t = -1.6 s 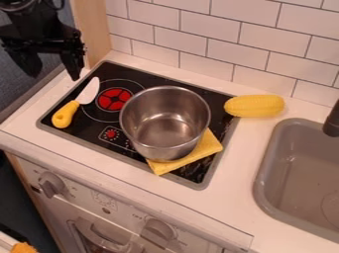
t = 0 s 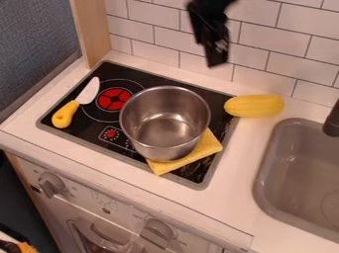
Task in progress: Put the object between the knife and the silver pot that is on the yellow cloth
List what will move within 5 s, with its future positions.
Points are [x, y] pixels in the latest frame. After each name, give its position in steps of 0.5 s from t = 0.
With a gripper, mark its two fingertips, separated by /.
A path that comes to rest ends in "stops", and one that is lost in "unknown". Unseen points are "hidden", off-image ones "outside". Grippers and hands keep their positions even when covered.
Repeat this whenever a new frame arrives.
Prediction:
yellow toy corn cob: [254, 106] [254, 106] [255, 107] [256, 109] [257, 108] [259, 98] [237, 61] [175, 25] [115, 32] [91, 63] [99, 90]
black robot gripper: [218, 64]/[201, 42] [242, 89]/[233, 69] [257, 109]/[253, 89] [256, 122]/[255, 101] [257, 123]/[255, 101] [257, 113]/[256, 92] [235, 79]/[233, 59] [178, 44]/[174, 27] [125, 50]/[111, 33] [106, 76]/[84, 62] [113, 101]/[87, 87]

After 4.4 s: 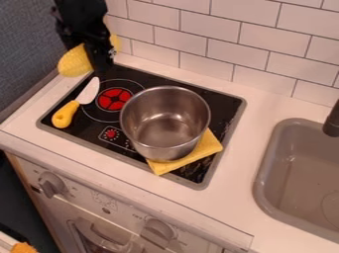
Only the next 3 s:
yellow toy corn cob: [88, 56] [99, 87] [99, 100] [99, 113] stops
black robot gripper: [104, 70]/[82, 55] [112, 99]/[88, 85] [113, 110]/[86, 94] [114, 120]/[84, 103] [121, 109]/[92, 91] [130, 91]/[102, 74] [135, 81]/[109, 64]

